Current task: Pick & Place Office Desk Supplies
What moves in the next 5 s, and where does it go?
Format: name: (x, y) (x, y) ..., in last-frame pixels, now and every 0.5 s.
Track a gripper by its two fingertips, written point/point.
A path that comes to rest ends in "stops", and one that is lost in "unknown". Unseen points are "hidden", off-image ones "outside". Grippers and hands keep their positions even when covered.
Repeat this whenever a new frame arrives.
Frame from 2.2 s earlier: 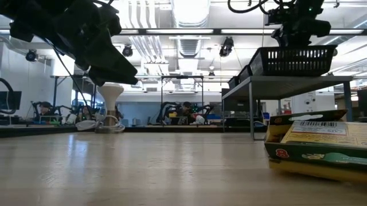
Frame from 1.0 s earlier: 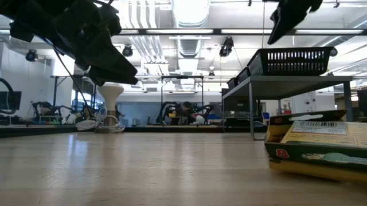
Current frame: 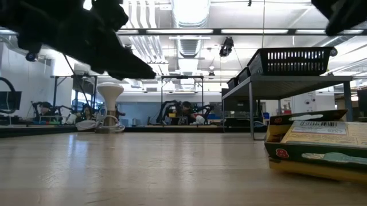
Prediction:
yellow and green Crayola crayon box: (309, 129) (309, 129) (300, 125) (279, 114) (258, 104) (256, 96) (264, 97) (263, 98) (236, 93) (212, 92) (203, 93)
robot's left gripper: (156, 76)/(152, 71) (194, 84)/(191, 89) (196, 88)/(193, 92) (197, 86)/(193, 90) (204, 80)/(196, 88) (226, 96)/(224, 99) (236, 109)/(239, 112) (241, 100)/(244, 99) (232, 96)/(232, 96) (187, 87)/(186, 87) (186, 88)/(185, 88)
robot's right gripper: (354, 28)/(337, 36) (328, 89)/(305, 85) (342, 119)/(318, 109) (322, 116)/(322, 115) (280, 61)/(280, 61) (258, 54)/(258, 54) (261, 52)/(261, 52) (255, 51)/(255, 51) (259, 54)/(259, 55) (242, 55)/(242, 61) (208, 63)/(212, 67)

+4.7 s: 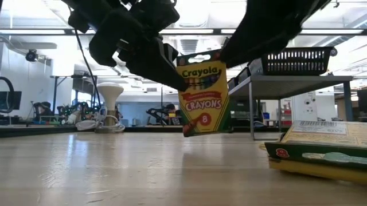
yellow and green Crayola crayon box: (204, 93) (203, 93) (191, 92) (192, 10) (179, 1) (181, 2) (183, 5) (190, 23) (181, 52) (180, 51) (184, 44)
robot's left gripper: (186, 88)/(185, 88) (187, 88)/(185, 88) (161, 71)/(152, 71) (142, 32)/(134, 23) (164, 11)/outside (175, 3)/outside outside (172, 33)/(171, 30) (159, 53)/(159, 49) (158, 52)/(157, 48) (159, 49)/(158, 46)
robot's right gripper: (221, 62)/(225, 68) (208, 76)/(210, 78) (199, 71)/(199, 71) outside outside outside outside (234, 8)/(242, 8) (245, 33)/(245, 38) (201, 9)/(200, 26) (220, 19)/(218, 32)

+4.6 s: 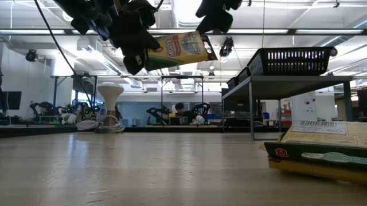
yellow and green Crayola crayon box: (180, 50) (185, 43) (190, 35) (198, 24) (207, 10) (222, 16) (243, 51) (240, 70) hidden hidden hidden
robot's left gripper: (158, 52)/(158, 48) (159, 43)/(157, 39) (166, 34)/(165, 31) (175, 33)/(173, 29) (180, 17)/(173, 0) (168, 31)/(162, 19) (161, 49)/(154, 39) stops
robot's right gripper: (200, 13)/(199, 29) (228, 23)/(226, 37) (209, 2)/(207, 25) (199, 9)/(199, 17) (209, 4)/(208, 5) outside (247, 48)/(248, 49) (242, 67)/(243, 68) (242, 76)/(243, 77) (245, 79)/(247, 81) (246, 79)/(251, 83)

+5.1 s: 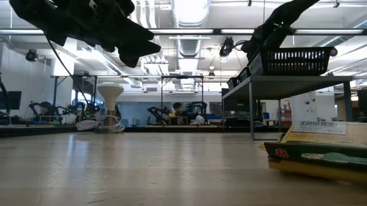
robot's left gripper: (160, 49)/(153, 37) (160, 48)/(153, 36) (160, 47)/(153, 35) (165, 35)/(158, 22) (181, 71)/(178, 61) (204, 84)/(198, 75) (203, 82)/(197, 71) (203, 83)/(198, 72) (203, 83)/(197, 72) (201, 86)/(195, 75) (201, 86)/(195, 75)
robot's right gripper: (246, 76)/(251, 80) (254, 61)/(258, 62) (256, 3)/(257, 4) outside outside outside outside outside outside (243, 23)/(243, 23) (260, 64)/(260, 64)

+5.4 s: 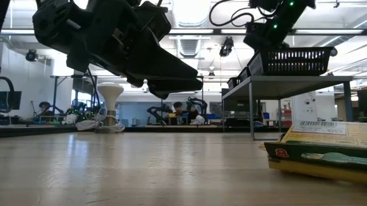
yellow rubber band: hidden hidden hidden hidden hidden hidden (336, 107) (301, 52) (266, 9) (264, 15) (264, 32)
robot's left gripper: (201, 86)/(195, 75) (201, 87)/(194, 76) (200, 87)/(194, 76) (200, 87)/(194, 76) (201, 87)/(197, 77) (199, 93)/(194, 83) (199, 93)/(194, 83) (199, 93)/(195, 83) (199, 94)/(195, 84) (198, 96)/(193, 87) (198, 96)/(193, 87)
robot's right gripper: (251, 70)/(251, 70) (246, 76)/(248, 76) (246, 47)/(250, 49) (318, 2)/(307, 12) (333, 99)/(325, 102) (313, 123)/(309, 124) (318, 134)/(317, 134) (257, 41)/(257, 41) outside outside (268, 21)/(268, 21)

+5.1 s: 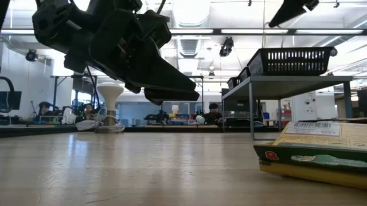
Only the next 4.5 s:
yellow and green Crayola crayon box: (319, 152) (319, 152) (319, 152) (319, 152) (319, 152) (319, 152) (319, 152) (307, 139) (259, 102) (230, 80)
robot's left gripper: (197, 97)/(193, 88) (197, 97)/(193, 88) (197, 97)/(193, 88) (197, 97)/(193, 88) (198, 96)/(194, 87) (199, 94)/(195, 85) (211, 74)/(207, 66) (210, 75)/(206, 69) (203, 67)/(188, 64) (205, 73)/(198, 70)
robot's right gripper: (270, 27)/(270, 27) (289, 40)/(290, 40) (287, 36)/(291, 37) outside outside/(346, 69) outside/(317, 124) outside/(327, 164) (331, 125)/(331, 125) (243, 40)/(243, 40) (216, 36)/(216, 36)

